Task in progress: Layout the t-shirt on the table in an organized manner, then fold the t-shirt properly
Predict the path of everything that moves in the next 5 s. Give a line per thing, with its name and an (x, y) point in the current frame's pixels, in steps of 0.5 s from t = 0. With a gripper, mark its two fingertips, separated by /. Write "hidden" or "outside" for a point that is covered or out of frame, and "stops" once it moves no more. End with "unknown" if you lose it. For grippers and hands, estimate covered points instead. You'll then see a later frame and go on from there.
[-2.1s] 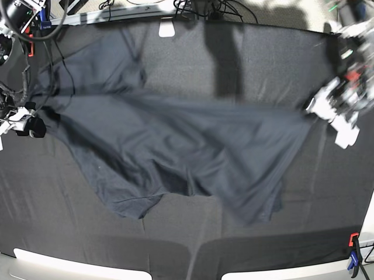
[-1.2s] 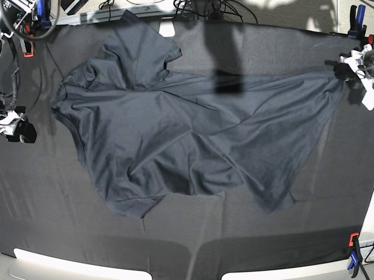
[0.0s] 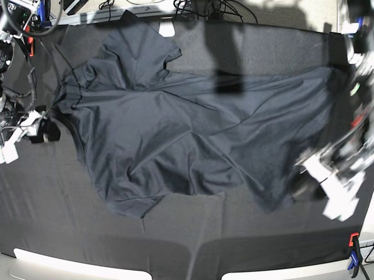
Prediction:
dark grey t-shirt: (183, 125) (183, 125) (183, 125) (171, 132) (157, 141) (144, 149) stops
robot's left gripper: (309, 198)/(289, 191) (281, 209)/(260, 202) (285, 207)/(264, 200) (285, 203)/(264, 197) (288, 203)/(267, 196) (288, 203)/(267, 196) (284, 189)/(264, 181) (288, 178)/(269, 174) (275, 196)/(259, 197) (269, 202)/(250, 203) (245, 190)/(228, 190)
robot's right gripper: (56, 142)/(42, 145) (68, 195)/(55, 196) (92, 198)/(79, 198) (104, 180)/(91, 179) (75, 202)/(74, 202) (44, 213)/(35, 213) (31, 199)/(17, 197) (33, 193)/(22, 191) (22, 193)/(12, 190) (21, 192)/(12, 189) (17, 194)/(9, 190)

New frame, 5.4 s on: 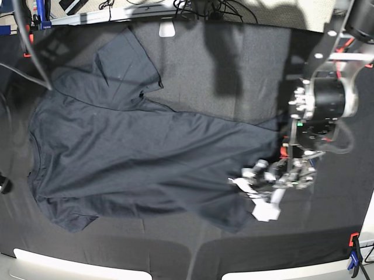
dark grey t-shirt: (144, 149) (156, 150) (167, 152) (194, 159) (200, 160) (200, 160) (200, 160) (200, 160) (188, 145) (173, 131) (169, 128)
robot's left gripper: (244, 189)/(243, 189) (274, 194)/(274, 194) (294, 193)/(294, 193) (328, 191)/(328, 191) (315, 220)/(303, 221) (308, 207)/(295, 205) (320, 173)/(307, 171) (318, 164)/(305, 163) (318, 161)/(305, 159) (317, 158)/(305, 156) (309, 136)/(298, 133)
robot's right gripper: (9, 191)/(0, 187) (7, 191)/outside (70, 200)/(62, 197) (104, 202)/(95, 200) (91, 195)/(84, 192) (86, 143)/(79, 140) (111, 127)/(106, 126) (130, 121)/(126, 120) (90, 100)/(90, 100) (50, 99)/(45, 100) (54, 102)/(44, 103)

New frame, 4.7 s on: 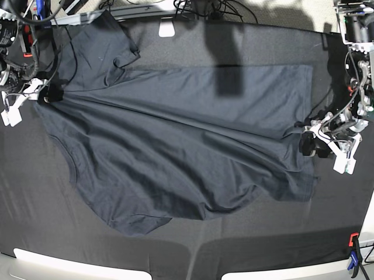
dark grey t-shirt: (169, 128) (169, 128) (169, 128) (178, 125) (186, 121) (189, 120) stops
robot's left gripper: (317, 157)/(304, 155) (318, 118)/(307, 116) (319, 79)/(308, 77) (295, 71)/(295, 71) (340, 72)/(339, 72) (343, 78)/(330, 78) (349, 97)/(334, 94) (354, 129)/(339, 127) (323, 174)/(308, 172) (322, 205)/(309, 208) (319, 200)/(306, 205)
robot's right gripper: (55, 101)/(45, 103) (54, 102)/(44, 103) (56, 105)/(46, 106) (56, 106)/(46, 107) (59, 112)/(50, 113) (50, 115)/(41, 116) (48, 115)/(39, 116) (48, 116)/(39, 117) (36, 143)/(27, 144) (53, 180)/(44, 180) (68, 184)/(58, 185)

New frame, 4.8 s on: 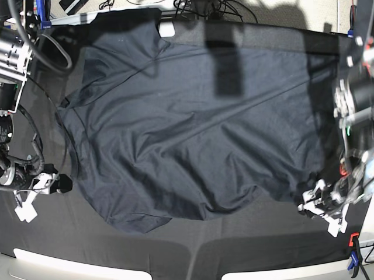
dark grey t-shirt: (189, 120) (189, 120) (189, 120) (191, 124) (194, 129) (195, 132) (195, 132) (195, 132) (192, 134) (185, 135) (185, 135)
robot's left gripper: (315, 206)/(302, 210) (322, 189)/(308, 193) (306, 185)/(293, 188) (305, 204)/(304, 204) (332, 217)/(326, 219) (315, 222)/(305, 225) (295, 230)/(285, 233) (283, 221)/(272, 223) (283, 223)/(273, 225) (283, 223)/(272, 225) (280, 225)/(272, 226)
robot's right gripper: (68, 189)/(58, 190) (67, 184)/(58, 185) (68, 184)/(58, 185) (67, 184)/(58, 185) (68, 184)/(59, 185) (68, 209)/(57, 211) (74, 232)/(59, 230) (91, 180)/(76, 178) (90, 180)/(89, 180) (60, 178)/(59, 178) (64, 188)/(53, 188)

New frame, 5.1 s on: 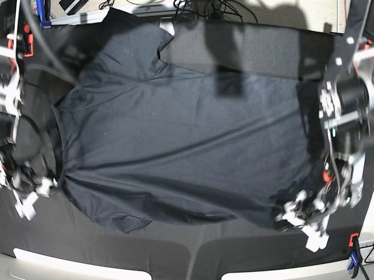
robot's left gripper: (282, 223)/(275, 224) (291, 199)/(283, 197) (322, 150)/(314, 145) (340, 98)/(334, 89) (332, 78)/(326, 65) (346, 100)/(339, 83) (332, 96)/(326, 80) (333, 99)/(331, 94) (328, 97)/(328, 96) (328, 97)/(328, 97) (332, 96)/(332, 96)
robot's right gripper: (59, 184)/(49, 184) (55, 168)/(44, 168) (34, 135)/(21, 137) (46, 98)/(31, 100) (47, 100)/(33, 104) (49, 98)/(35, 102) (49, 97)/(35, 101) (51, 100)/(38, 104) (51, 88)/(40, 93) (80, 61)/(71, 72) (98, 44)/(91, 59)

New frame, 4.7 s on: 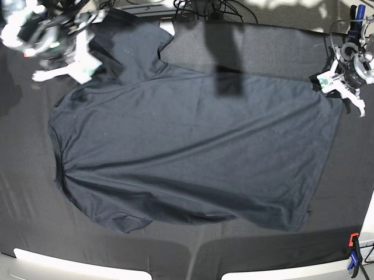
dark grey t-shirt: (185, 135) (185, 135) (185, 135) (185, 135) (185, 135) (185, 136) (185, 137) (184, 144) (182, 156) (180, 165) (179, 168)
robot's left gripper: (329, 97)/(329, 96) (332, 96)/(331, 96) (330, 97)/(330, 96) (329, 97)/(329, 96) (329, 97)/(329, 96) (329, 97)/(329, 96) (331, 98)/(331, 97) (330, 103)/(330, 103) (347, 124)/(347, 124) (338, 156)/(338, 156) (330, 172)/(330, 171)
robot's right gripper: (94, 58)/(87, 69) (92, 51)/(85, 67) (72, 79)/(66, 96) (78, 86)/(74, 102) (82, 78)/(80, 90) (88, 87)/(86, 96) (85, 105)/(84, 105) (86, 120)/(86, 121) (63, 133)/(62, 133) (58, 141)/(57, 141) (60, 151)/(60, 151)

